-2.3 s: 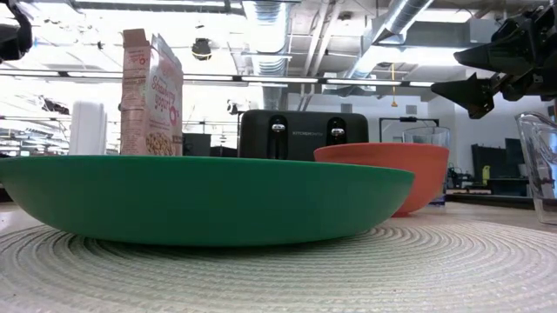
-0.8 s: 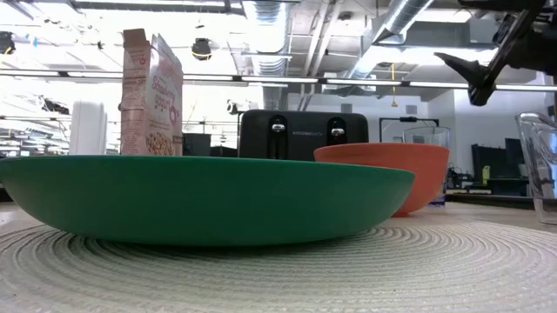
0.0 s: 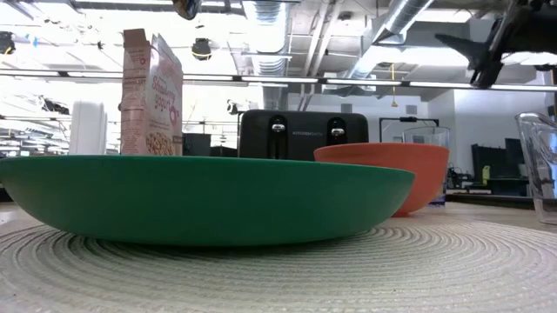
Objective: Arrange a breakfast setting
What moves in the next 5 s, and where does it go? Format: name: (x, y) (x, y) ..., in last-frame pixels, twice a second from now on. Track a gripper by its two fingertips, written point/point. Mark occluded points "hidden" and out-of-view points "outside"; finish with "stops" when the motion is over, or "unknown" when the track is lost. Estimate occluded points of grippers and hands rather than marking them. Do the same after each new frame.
metal spoon: (186, 6) (201, 9) (206, 12) (214, 14) (215, 15) (214, 16) (209, 17) (202, 17) (199, 17) (203, 16) (209, 14)
robot's right gripper: outside/(434, 33) outside outside outside outside outside outside outside outside outside outside

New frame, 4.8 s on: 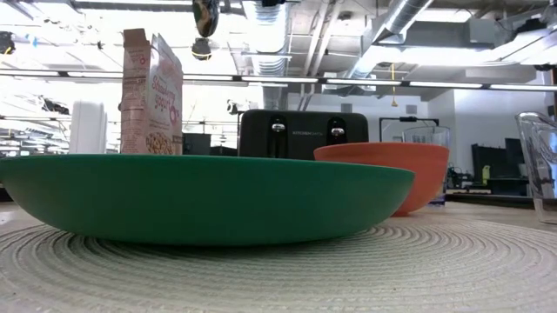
metal spoon: (205, 14) (216, 13) (218, 6) hidden hidden hidden hidden (386, 24) (402, 33) (422, 44) (442, 55)
robot's right gripper: outside outside outside outside outside outside outside (400, 17)/(403, 25) (422, 33)/(427, 42) (422, 29)/(428, 39) (423, 23)/(432, 35)

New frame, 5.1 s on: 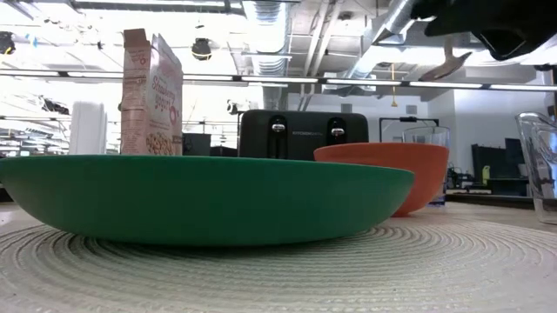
metal spoon: (446, 57) (488, 92) (508, 123) (494, 147) (485, 162) (484, 164) (480, 241) stops
robot's left gripper: outside outside outside outside outside outside outside outside outside outside (83, 21)/outside
robot's right gripper: (424, 21)/(434, 33) (447, 56)/(464, 70) (462, 154)/(478, 167) (450, 177)/(472, 192) (443, 178)/(465, 193) (436, 176)/(463, 196) (411, 131)/(469, 175) outside outside outside outside

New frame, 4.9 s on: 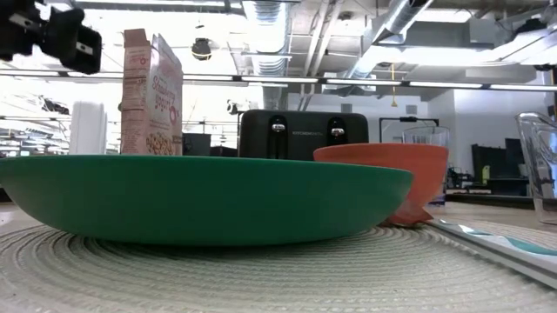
robot's left gripper: (82, 11)/outside (84, 34)/(43, 13) stops
robot's right gripper: outside outside outside/(438, 14) outside outside outside outside outside outside outside outside

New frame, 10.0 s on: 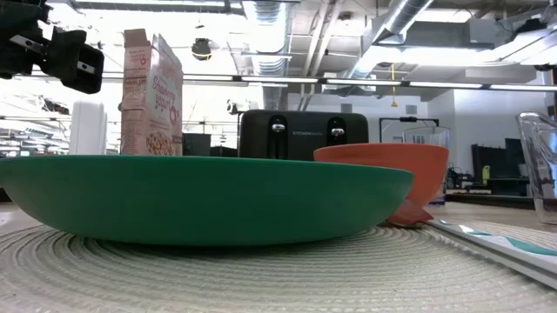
red apple: hidden hidden (451, 15) (386, 8) (343, 27) (325, 50) (325, 35) (341, 35) (324, 68) (280, 104) (237, 140)
robot's right gripper: outside outside (448, 6)/(469, 48) outside/(377, 14) outside/(337, 45) (312, 8)/(323, 75) (317, 17)/(329, 93) outside/(347, 53) (315, 61)/(344, 127) (318, 84)/(357, 153) (300, 45)/(343, 130)

